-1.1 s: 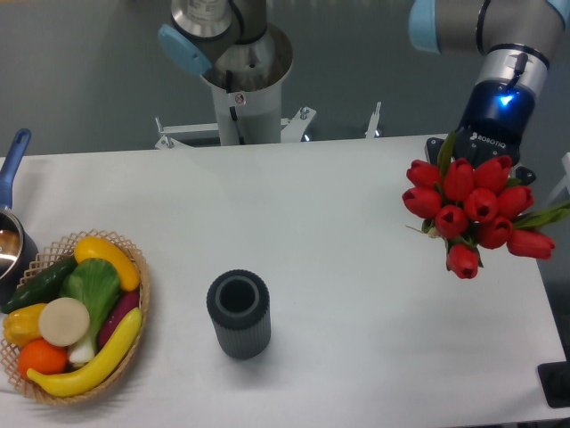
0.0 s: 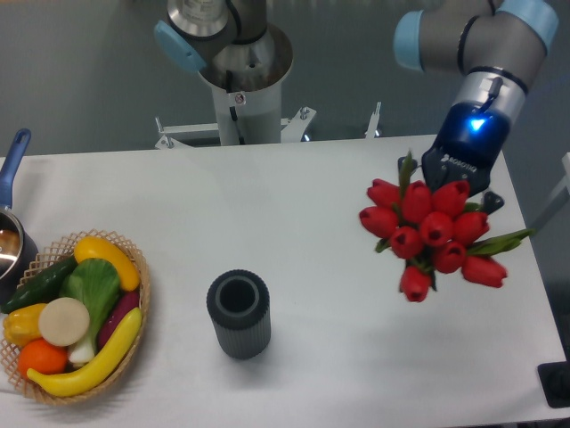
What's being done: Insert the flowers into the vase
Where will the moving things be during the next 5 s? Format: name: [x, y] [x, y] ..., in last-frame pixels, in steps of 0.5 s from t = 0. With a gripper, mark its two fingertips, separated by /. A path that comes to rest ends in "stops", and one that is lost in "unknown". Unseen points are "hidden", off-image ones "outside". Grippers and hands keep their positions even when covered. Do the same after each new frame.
red tulip bouquet: [434, 232] [362, 210] [290, 178] [255, 178] [256, 203] [257, 227] [257, 251] [253, 264] [249, 276] [247, 283] [242, 290]
gripper: [429, 253]/[409, 244] [364, 251]/[346, 239] [287, 229]/[273, 216] [252, 227]/[239, 212] [248, 245]/[235, 230] [248, 261]/[236, 246] [255, 281]/[244, 266] [258, 296]/[247, 282] [257, 302]/[239, 279] [279, 306]/[241, 262] [336, 313]/[293, 275]

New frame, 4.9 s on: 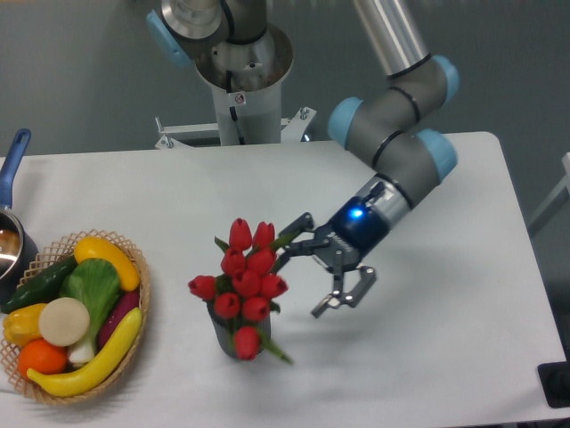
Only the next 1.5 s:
gripper: [310, 314]/[270, 275] [420, 274]/[365, 246] [513, 195]/[445, 185] [520, 152]/[458, 145]

